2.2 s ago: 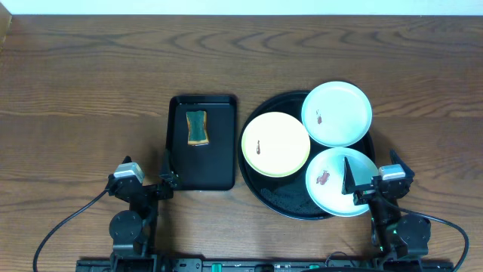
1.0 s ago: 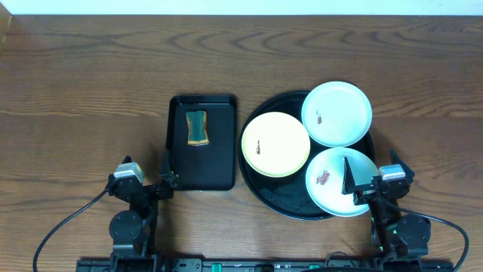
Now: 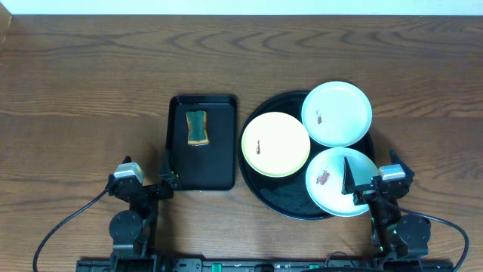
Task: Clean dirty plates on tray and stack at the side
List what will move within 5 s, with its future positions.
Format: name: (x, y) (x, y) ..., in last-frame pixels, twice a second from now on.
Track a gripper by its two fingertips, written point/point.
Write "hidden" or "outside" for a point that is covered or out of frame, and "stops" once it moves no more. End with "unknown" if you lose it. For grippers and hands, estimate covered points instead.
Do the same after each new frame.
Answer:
robot's left gripper: (127, 159)/(163, 150) (126, 159)/(162, 150) (118, 158)/(160, 151) (144, 129)/(183, 123) (152, 132)/(187, 125) (162, 119)/(199, 113) (165, 121)/(196, 116) (168, 124)/(193, 120) (167, 128)/(193, 125) stops
robot's right gripper: (346, 158)/(388, 151) (339, 164)/(379, 152) (342, 135)/(382, 131) (319, 133)/(338, 134) (310, 143)/(333, 143) (305, 143)/(330, 144) (301, 140)/(327, 141) (299, 136)/(326, 137) (300, 144)/(312, 144) (309, 144)/(318, 144) (306, 145)/(313, 146)

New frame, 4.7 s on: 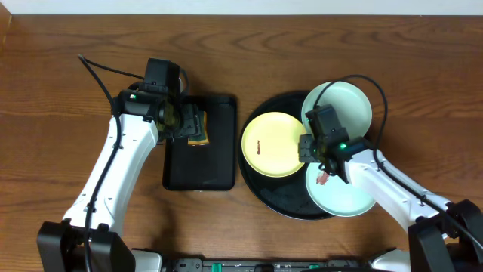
robot's left gripper: (167, 129)/(193, 125) (167, 129)/(193, 125) (167, 129)/(193, 125) (167, 128)/(194, 124) (167, 128)/(194, 124) (167, 128)/(194, 124) (167, 128)/(194, 124) (174, 123)/(200, 119) (181, 122)/(204, 118) (182, 119)/(203, 116) (186, 120)/(204, 117)

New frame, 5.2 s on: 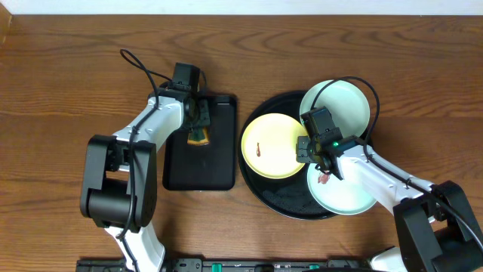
robot's left gripper: (192, 121)/(198, 120) (180, 135)/(202, 131) (194, 138)/(195, 137) (187, 132)/(208, 128) (189, 133)/(207, 130) (190, 136)/(207, 132) (189, 131)/(205, 129) stops

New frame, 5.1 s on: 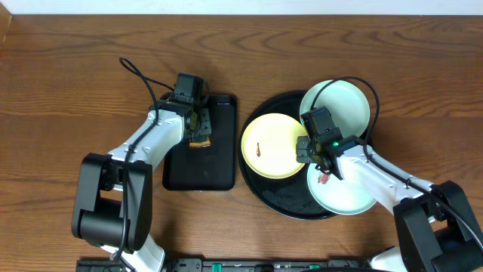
green and yellow sponge: (199, 131) (199, 131) (199, 131) (199, 131) (199, 131) (199, 130) (197, 128) (196, 126) (198, 131) (202, 139) (217, 136)
robot's left gripper: (186, 128)/(203, 125) (186, 127)/(203, 125) (186, 129)/(203, 127) (186, 129)/(203, 126) (194, 128)/(198, 127) (193, 133)/(195, 133) (183, 127)/(185, 127) (184, 126)/(186, 125) (203, 118)/(205, 118) (193, 135)/(195, 135) (193, 119)/(194, 119)

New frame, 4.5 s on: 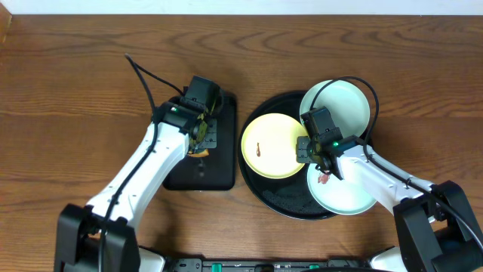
green and yellow sponge: (202, 139) (217, 136) (231, 133) (245, 131) (254, 139) (259, 142) (260, 142) (260, 143) (260, 144) (248, 135) (235, 126)
robot's left gripper: (193, 135)/(195, 135) (193, 119)/(194, 119) (208, 120)/(210, 120) (240, 126)/(242, 126) (252, 135)/(253, 135) (256, 138)/(258, 138) (254, 141)/(258, 142) (256, 142)/(257, 142) (256, 142)/(258, 142) (259, 142)/(260, 141) (277, 137)/(278, 137)

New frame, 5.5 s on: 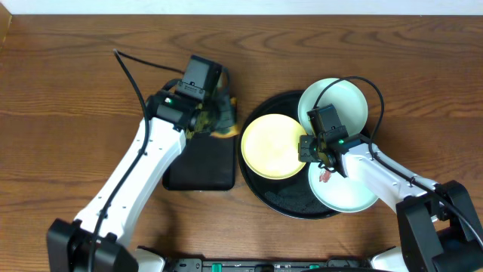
green and yellow sponge: (223, 118) (205, 143) (205, 147) stops
yellow plate: (275, 147) (275, 147) (275, 147) (275, 147) (275, 147) (275, 147) (275, 147) (275, 147) (286, 141) (303, 132) (310, 123)
robot's left gripper: (217, 115)/(219, 115) (198, 142)/(202, 142) (187, 145)/(211, 143) stops
robot's right gripper: (309, 148)/(309, 148) (309, 147)/(309, 147) (308, 147)/(309, 147) (308, 147)/(309, 147) (308, 147)/(309, 147) (307, 146)/(310, 147) (307, 147)/(310, 147) (307, 148)/(309, 148) (310, 141)/(310, 141) (337, 125)/(337, 125) (342, 116)/(342, 116)

